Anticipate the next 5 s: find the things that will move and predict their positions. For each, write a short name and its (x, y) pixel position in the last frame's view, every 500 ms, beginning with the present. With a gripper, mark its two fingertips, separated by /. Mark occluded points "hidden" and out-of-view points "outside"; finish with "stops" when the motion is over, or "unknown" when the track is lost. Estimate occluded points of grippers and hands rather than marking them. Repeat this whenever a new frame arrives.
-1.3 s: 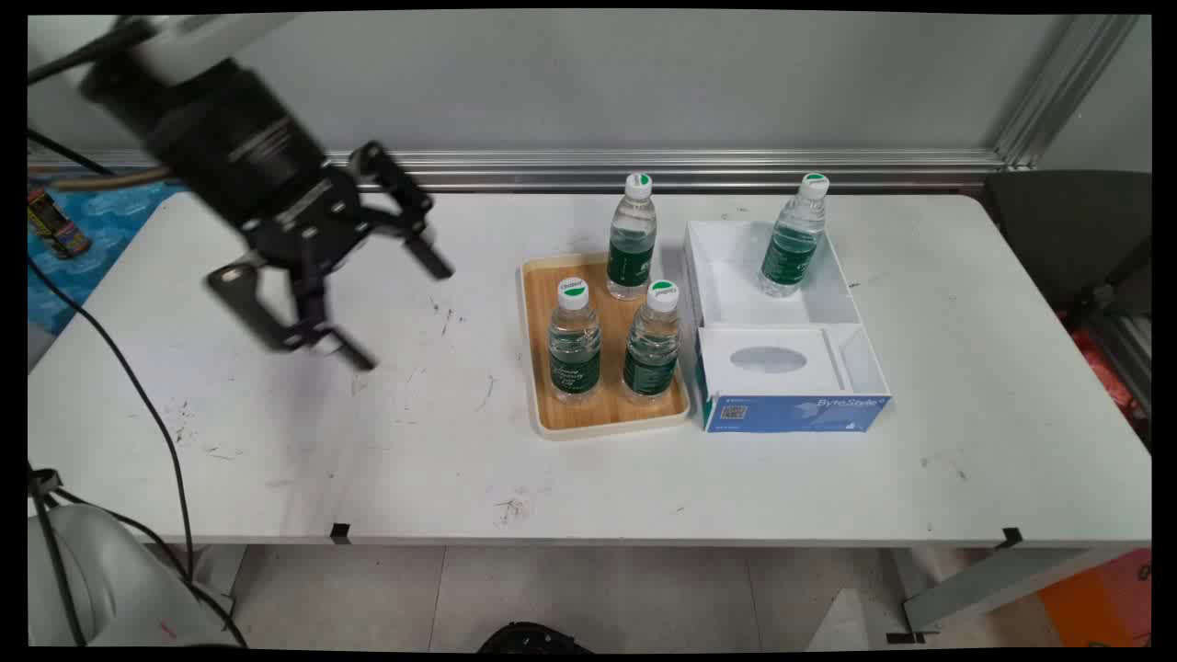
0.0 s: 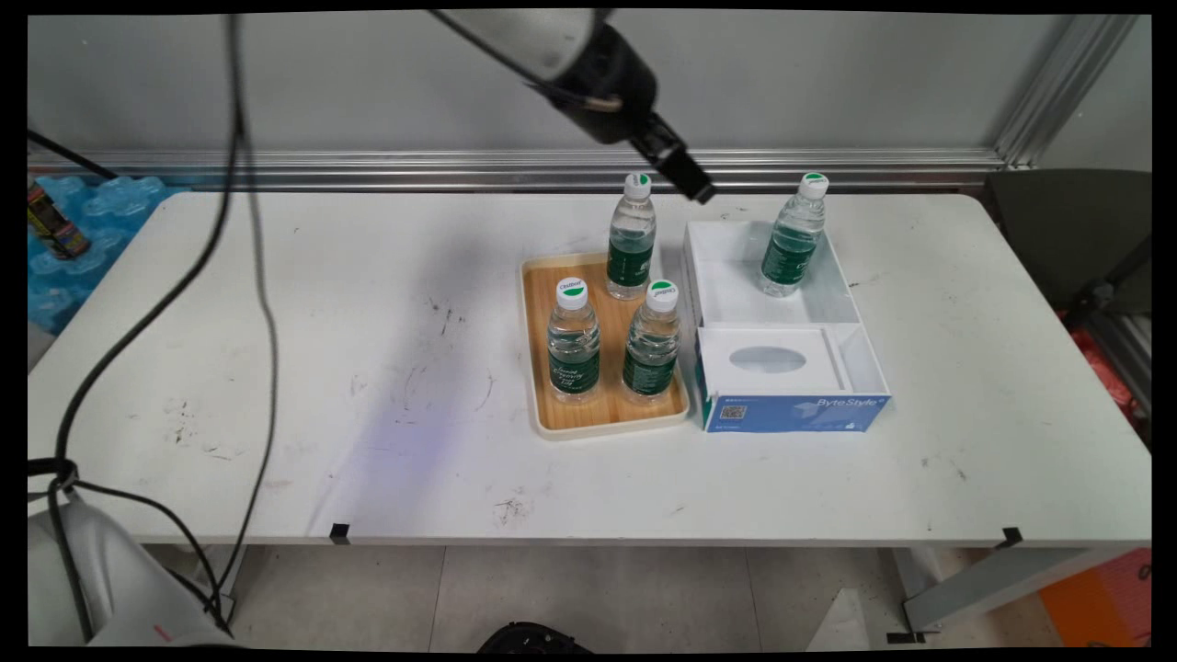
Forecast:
clear water bottle with green label: (793, 241) (793, 241) (793, 241) (793, 241) (793, 233) (793, 223) (748, 178) (701, 131) (634, 103) (555, 145) (547, 201)
black two-finger gripper: (704, 199)/(699, 173) (755, 214)/(748, 184) (795, 230)/(783, 197) (816, 244)/(802, 208) (820, 239)/(808, 208) (820, 229)/(811, 206) (775, 184)/(768, 164) (727, 137)/(722, 118) (657, 113)/(655, 93) (570, 160)/(573, 137) (561, 214)/(565, 188)

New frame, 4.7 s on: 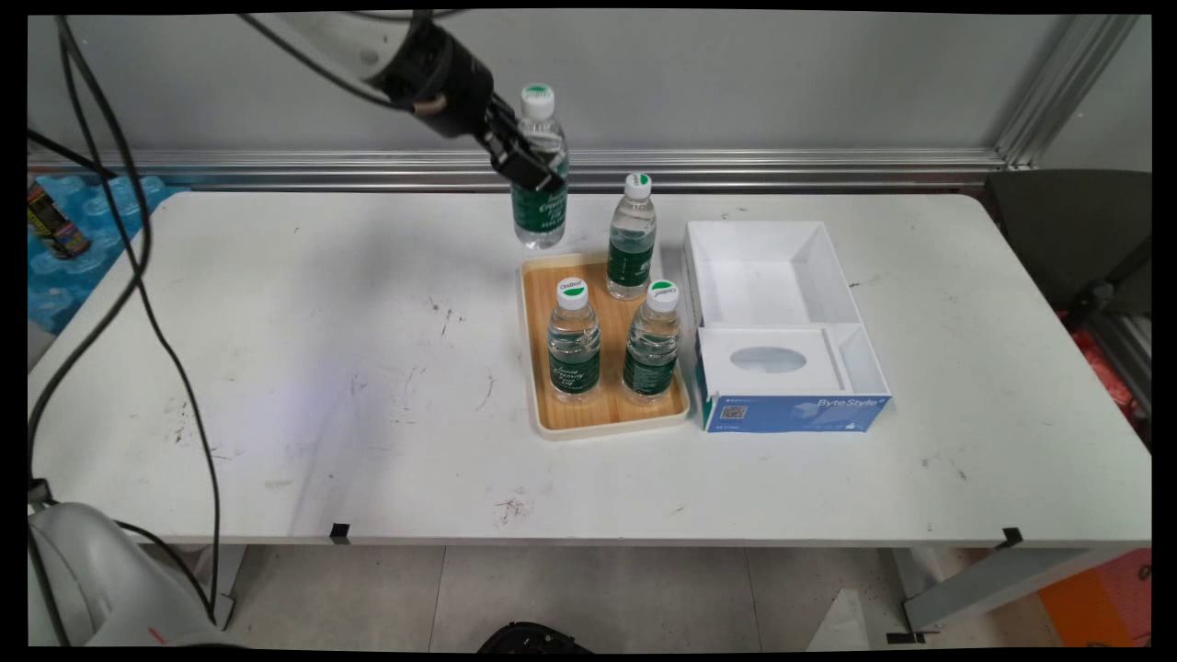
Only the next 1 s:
clear water bottle with green label: (539, 173) (554, 226) (566, 249)
black two-finger gripper: (554, 188)/(557, 164) (567, 238)/(571, 210) (570, 261)/(580, 231)

